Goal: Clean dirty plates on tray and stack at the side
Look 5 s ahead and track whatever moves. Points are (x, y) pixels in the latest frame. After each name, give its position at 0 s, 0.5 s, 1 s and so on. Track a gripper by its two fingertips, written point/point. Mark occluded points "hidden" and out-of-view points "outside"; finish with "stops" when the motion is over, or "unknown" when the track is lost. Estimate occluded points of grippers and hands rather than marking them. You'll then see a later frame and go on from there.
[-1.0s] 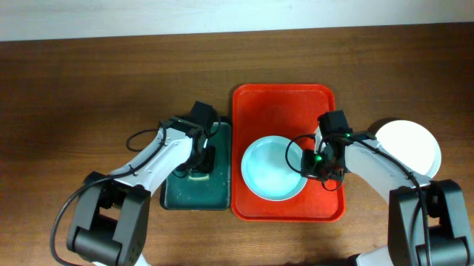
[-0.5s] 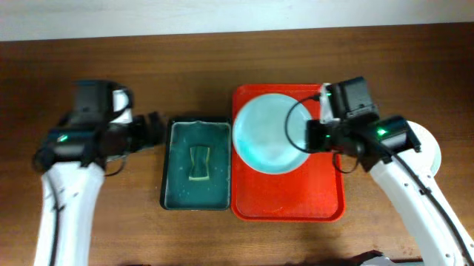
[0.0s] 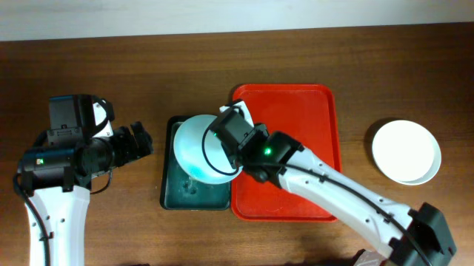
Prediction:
light blue plate: (208, 149) (197, 139) (196, 133) (196, 133) (196, 133) (223, 130) (401, 120) (403, 150) (408, 152) stops
robot's right gripper: (242, 137)/(242, 137) (236, 131)/(236, 131) (233, 124)/(233, 124) (233, 124)/(233, 124) (233, 124)/(233, 124) (262, 129)/(262, 129) (429, 147)/(429, 147) (415, 160)/(426, 175) (309, 161)/(346, 147) (317, 166)/(357, 143) (315, 184)/(352, 167)

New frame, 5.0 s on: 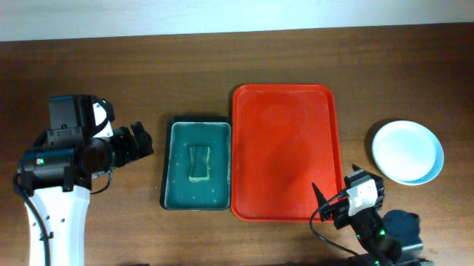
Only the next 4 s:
robot's left gripper: (111, 155)/(149, 138) (111, 155)/(149, 138) (113, 153)/(151, 138) (127, 160)/(167, 158) (126, 164)/(167, 167) (135, 168)/(173, 170) stops
robot's right gripper: (315, 184)/(352, 167) (308, 172)/(345, 156) stops

